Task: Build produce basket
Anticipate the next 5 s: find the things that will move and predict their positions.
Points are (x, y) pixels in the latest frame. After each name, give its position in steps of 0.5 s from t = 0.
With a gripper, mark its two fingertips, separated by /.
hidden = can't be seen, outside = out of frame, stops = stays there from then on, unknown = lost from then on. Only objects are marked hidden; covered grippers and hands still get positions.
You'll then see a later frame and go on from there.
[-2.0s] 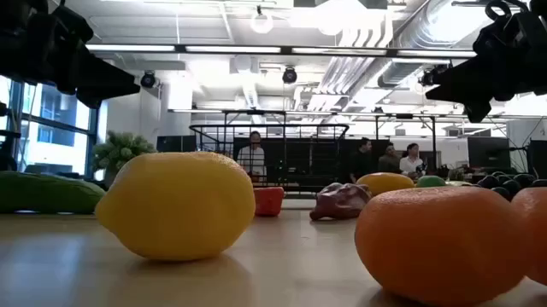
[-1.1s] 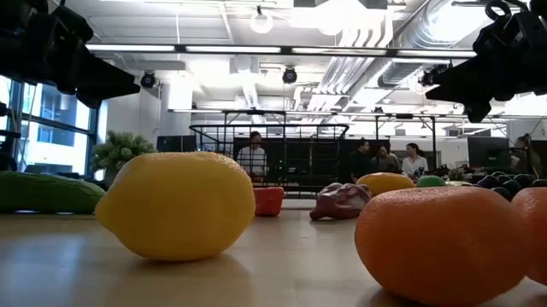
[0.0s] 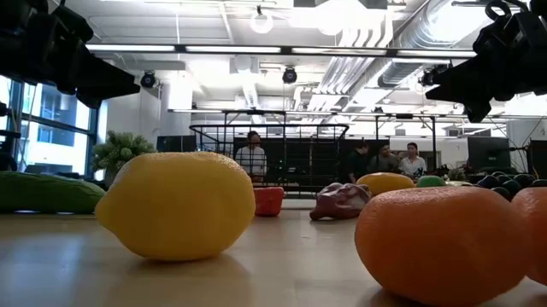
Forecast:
robot's right gripper: (430, 84)/(425, 96) (430, 84)/(425, 96) (430, 84)/(425, 96) (429, 83)/(424, 95) (431, 82)/(425, 95) (422, 85)/(421, 101) (403, 86)/(413, 99) (390, 102)/(403, 102) (387, 123)/(398, 122) (395, 149)/(393, 142) (394, 167)/(390, 163)

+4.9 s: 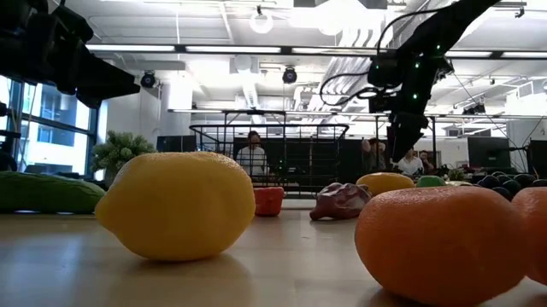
yellow-orange mango: (385, 187) (385, 187) (385, 187) (389, 186) (396, 159) (375, 106) (350, 59) (326, 51) (312, 89) (305, 119) (306, 135)
robot's left gripper: (139, 90)/(134, 82) (139, 90)/(134, 82) (139, 90)/(134, 82) (139, 90)/(134, 82) (139, 90)/(134, 82) (139, 90)/(134, 82) (139, 92)/(135, 80) (139, 93)/(136, 79) (141, 83)/(139, 67) stops
robot's right gripper: (394, 164)/(391, 160) (392, 182)/(388, 177) (395, 194)/(392, 189) (402, 193)/(401, 190) (403, 164)/(407, 161) (379, 108)/(390, 112) (341, 57)/(351, 68) (314, 56)/(324, 64) (301, 97)/(312, 104) (301, 127)/(312, 132) (303, 144)/(315, 147)

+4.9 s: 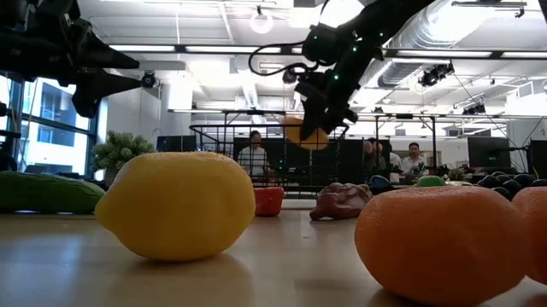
yellow-orange mango: (305, 134) (311, 139) (312, 141) (295, 149) (255, 170) (237, 178) stops
robot's left gripper: (142, 84)/(140, 68) (142, 88)/(140, 65) (142, 90)/(139, 65) (142, 90)/(139, 65) (141, 87)/(137, 58) (136, 53)/(128, 19) (137, 64)/(136, 30) (144, 111)/(159, 86) (142, 141)/(163, 123) (146, 160)/(168, 145) (143, 181)/(167, 169)
robot's right gripper: (302, 140)/(314, 144) (309, 147)/(323, 150) (307, 146)/(321, 149) (306, 145)/(322, 150) (303, 125)/(319, 130) (299, 104)/(315, 111) (306, 106)/(322, 113) stops

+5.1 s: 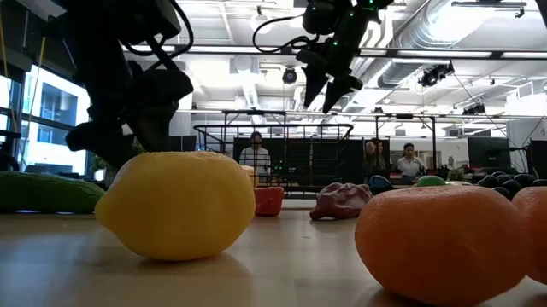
small yellow lemon: hidden (136, 177) (179, 122) (225, 78) (244, 60) (253, 59) (261, 61) (271, 89) (272, 125) (284, 156) (303, 182)
robot's left gripper: (142, 183)/(166, 173) (137, 196)/(152, 191) (183, 134)/(194, 124) (237, 76)/(246, 66) (244, 71)/(252, 63) (256, 28)/(262, 20) (260, 41)/(266, 34) (277, 92)/(283, 86) (280, 129)/(286, 125) (270, 144)/(278, 141) (268, 139)/(279, 132)
robot's right gripper: (306, 107)/(323, 112) (308, 107)/(324, 113) (316, 90)/(333, 96) (324, 79)/(340, 83) (328, 82)/(344, 85) (329, 83)/(344, 84) (329, 83)/(346, 84) (332, 84)/(351, 87) (339, 89)/(359, 91) (340, 89)/(360, 91) (346, 90)/(367, 93)

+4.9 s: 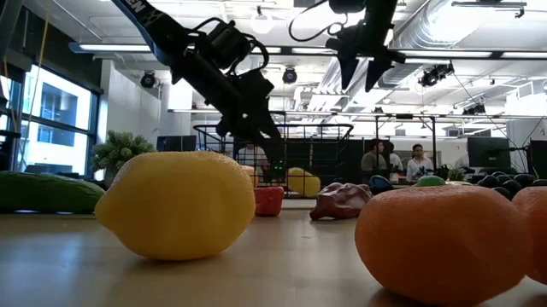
green lime: (431, 188) (431, 188) (431, 188) (431, 188) (431, 188) (431, 188) (431, 188) (431, 188) (416, 169) (390, 137) (358, 101)
robot's left gripper: (268, 143)/(279, 138) (265, 103)/(275, 95) (237, 74)/(245, 67) (215, 68)/(223, 62) (214, 68)/(222, 63) (215, 68)/(222, 63) (215, 68)/(222, 63) (215, 68)/(222, 63) (215, 68)/(222, 63) (215, 68)/(222, 63) (211, 73)/(220, 67)
robot's right gripper: (344, 90)/(365, 92) (351, 85)/(374, 87) (374, 65)/(399, 67) (392, 66)/(419, 64) (414, 103)/(447, 99) (411, 132)/(448, 131) (411, 170)/(448, 174) (413, 183)/(447, 188) (421, 185)/(440, 188) (385, 152)/(398, 155) (349, 94)/(359, 98)

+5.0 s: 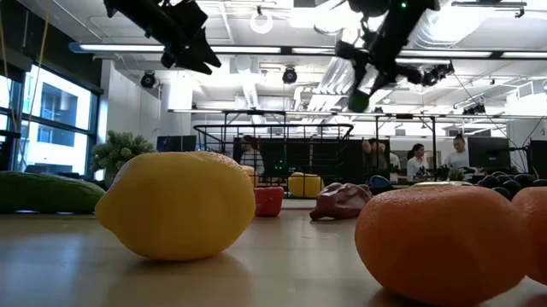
green lime: (358, 101) (320, 112) (318, 130) (317, 152) (317, 182) stops
green cucumber: (44, 193) (44, 193) (44, 193) (44, 193) (44, 193) (44, 193) (44, 193) (44, 193) (48, 185) (55, 172) (60, 161)
robot's left gripper: (211, 73)/(220, 67) (205, 81)/(214, 74) (208, 80)/(216, 71) (204, 86)/(210, 76) (181, 91)/(184, 81) (141, 94)/(135, 80) (99, 78)/(78, 55) (48, 128)/(14, 107) (41, 177)/(6, 172) (24, 208)/(4, 211) (73, 162)/(65, 158)
robot's right gripper: (349, 94)/(359, 98) (313, 106)/(321, 110) (308, 134)/(316, 137) (308, 136)/(321, 141) (309, 125)/(323, 131) (305, 102)/(319, 111) (305, 85)/(318, 97) (319, 67)/(331, 80) (330, 76)/(342, 88) (336, 81)/(348, 92) (337, 82)/(350, 92)

